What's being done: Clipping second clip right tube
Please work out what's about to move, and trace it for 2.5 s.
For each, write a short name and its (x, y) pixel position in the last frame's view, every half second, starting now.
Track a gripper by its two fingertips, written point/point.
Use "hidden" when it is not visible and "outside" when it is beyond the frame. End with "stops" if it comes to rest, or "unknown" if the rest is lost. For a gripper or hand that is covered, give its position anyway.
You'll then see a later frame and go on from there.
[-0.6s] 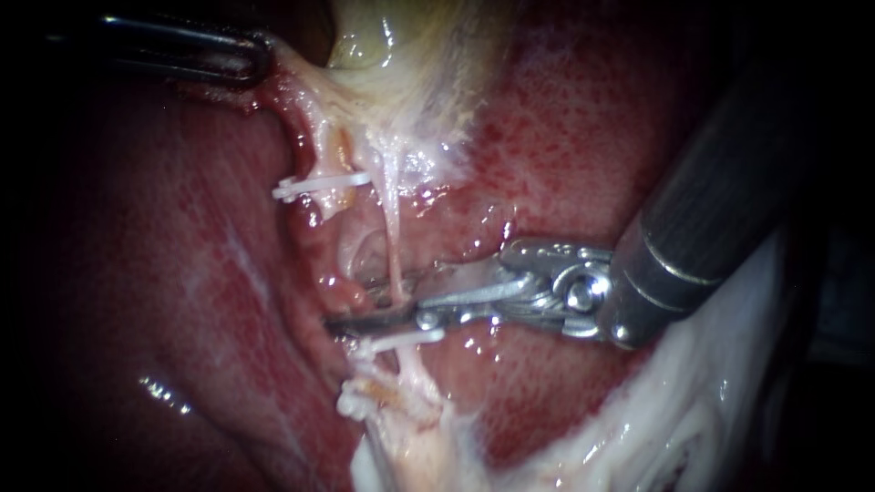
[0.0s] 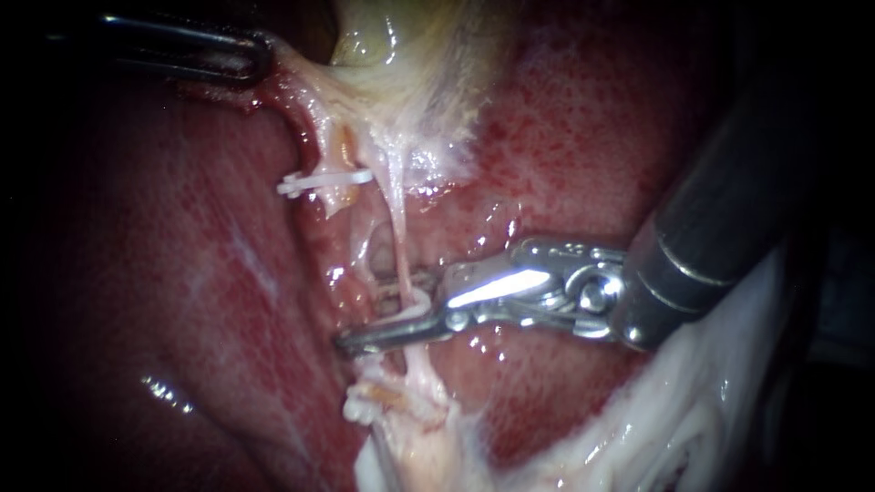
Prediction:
white surgical clip: (396, 313) (421, 306) (394, 321) (388, 331) (387, 340) (387, 348)
right gripper: (338, 344)/(372, 291) (372, 351)/(376, 288) (346, 367)/(341, 307) (338, 372)/(332, 324) (335, 375)/(329, 340) (332, 377)/(327, 357)

